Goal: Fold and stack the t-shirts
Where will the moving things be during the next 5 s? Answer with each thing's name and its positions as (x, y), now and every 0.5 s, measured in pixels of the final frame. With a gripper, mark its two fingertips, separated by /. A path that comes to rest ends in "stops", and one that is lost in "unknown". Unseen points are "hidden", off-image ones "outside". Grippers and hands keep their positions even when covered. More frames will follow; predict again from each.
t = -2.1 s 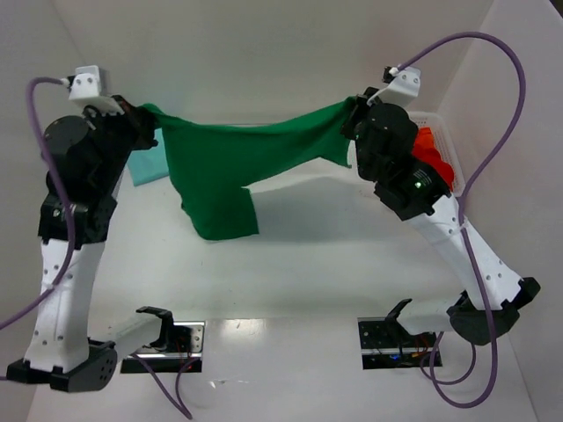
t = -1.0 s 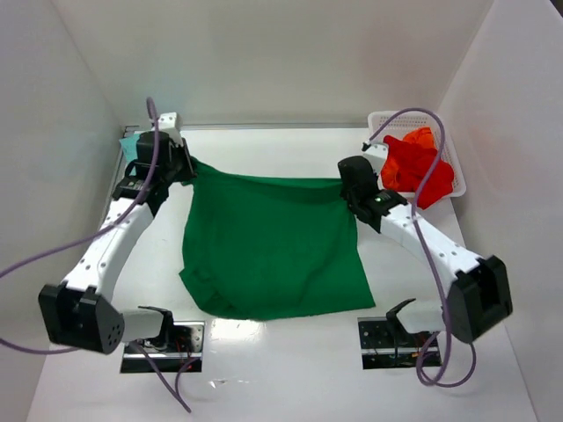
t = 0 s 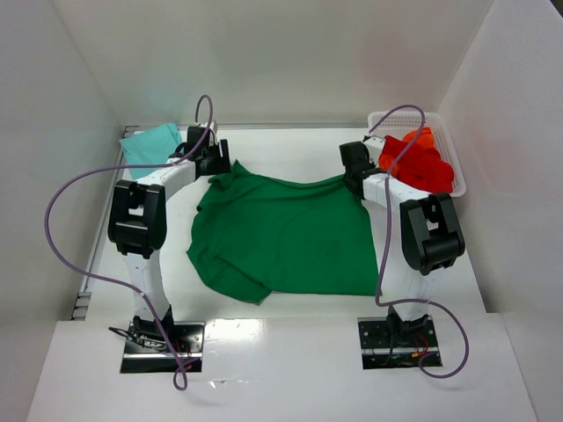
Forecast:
green t-shirt: (279, 236) (279, 236) (279, 236) (279, 236) (279, 236) (279, 236) (277, 232) (273, 223) (269, 214) stops
robot's left gripper: (213, 170)/(231, 168) (212, 184)/(229, 182) (217, 183)/(232, 179) (219, 189)/(232, 185) (217, 184)/(229, 178) (221, 175)/(225, 173) (215, 168)/(215, 168) (161, 98)/(161, 98) (105, 151)/(105, 151) (129, 119)/(129, 119) (170, 139)/(170, 139)
robot's right gripper: (358, 179)/(358, 179) (357, 179)/(357, 179) (356, 179)/(356, 179) (355, 179)/(355, 179) (355, 179)/(355, 179) (355, 179)/(355, 179) (354, 160)/(354, 160) (398, 96)/(398, 96) (446, 136)/(446, 136) (401, 145)/(401, 145) (368, 170)/(368, 170)

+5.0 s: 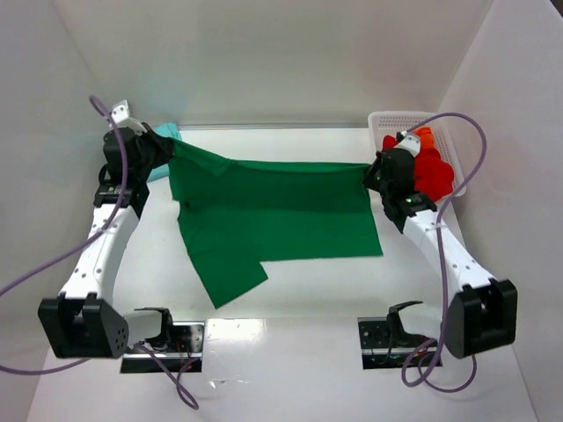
green t-shirt: (265, 215) (266, 212) (267, 195) (271, 192) (272, 200) (273, 203) (274, 204) (276, 206) (277, 207) stops
robot's left gripper: (170, 139)/(170, 139) (184, 138)/(184, 138) (189, 111)/(189, 111) (192, 116)/(192, 116) (194, 139)/(194, 139) (192, 154)/(192, 154) (193, 161)/(193, 161) (193, 163)/(193, 163) (194, 170)/(194, 170) (195, 174)/(195, 174) (197, 178)/(197, 178)
robot's right gripper: (368, 170)/(368, 170) (351, 165)/(351, 165) (352, 138)/(352, 138) (355, 136)/(355, 136) (355, 149)/(355, 149) (358, 154)/(358, 154) (366, 143)/(366, 143) (362, 142)/(362, 142) (361, 161)/(361, 161) (360, 168)/(360, 168) (359, 172)/(359, 172)

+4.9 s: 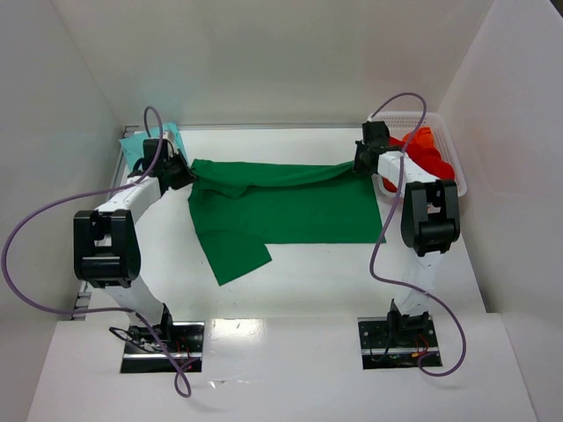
green t-shirt: (277, 210) (277, 210) (276, 210) (274, 210) (273, 210) (274, 210) (274, 210) (274, 210) (274, 210) (273, 209) (261, 203)
robot's left gripper: (196, 178)/(196, 178) (198, 184)/(198, 184) (194, 179)/(194, 179) (182, 179)/(182, 179) (181, 177)/(181, 177) (181, 179)/(189, 175) (174, 157)/(187, 150) (183, 164)/(194, 159) (194, 166)/(202, 163) (193, 165)/(193, 165) (184, 149)/(184, 149)
robot's right gripper: (359, 171)/(359, 171) (359, 179)/(359, 179) (359, 181)/(359, 181) (356, 182)/(356, 182) (357, 179)/(357, 179) (350, 182)/(367, 184) (341, 150)/(366, 153) (340, 162)/(350, 164) (339, 159)/(349, 161) (340, 159)/(350, 160) (341, 166)/(351, 167)

